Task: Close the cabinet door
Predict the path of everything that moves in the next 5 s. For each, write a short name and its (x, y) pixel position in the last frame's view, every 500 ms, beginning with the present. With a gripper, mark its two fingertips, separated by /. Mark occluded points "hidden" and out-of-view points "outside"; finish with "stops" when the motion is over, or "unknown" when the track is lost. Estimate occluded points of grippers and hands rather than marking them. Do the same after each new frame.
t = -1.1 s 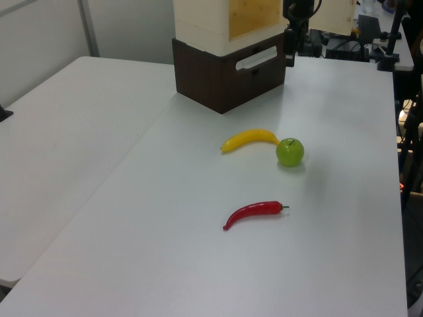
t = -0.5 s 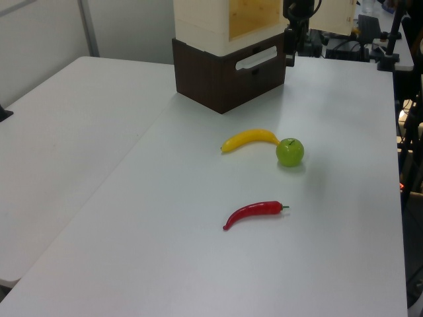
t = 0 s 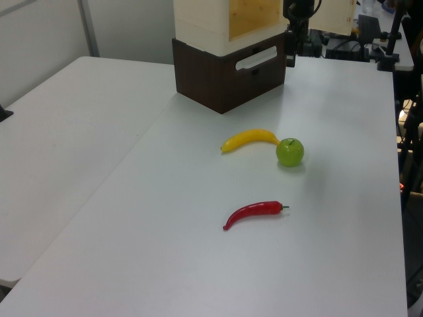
light wooden cabinet door: (319, 15) (319, 15) (319, 15) (319, 15) (319, 15) (319, 15) (317, 15) (314, 16) (293, 17) (265, 17) (258, 17)
gripper: (299, 56)/(291, 68) (295, 65)/(295, 66) (300, 47)/(300, 48) outside outside outside outside outside outside outside outside

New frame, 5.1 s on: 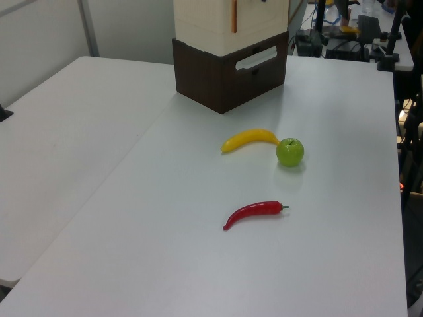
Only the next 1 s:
gripper: (263, 3)/(263, 3) (272, 28)/(271, 28) (288, 52)/(287, 53)

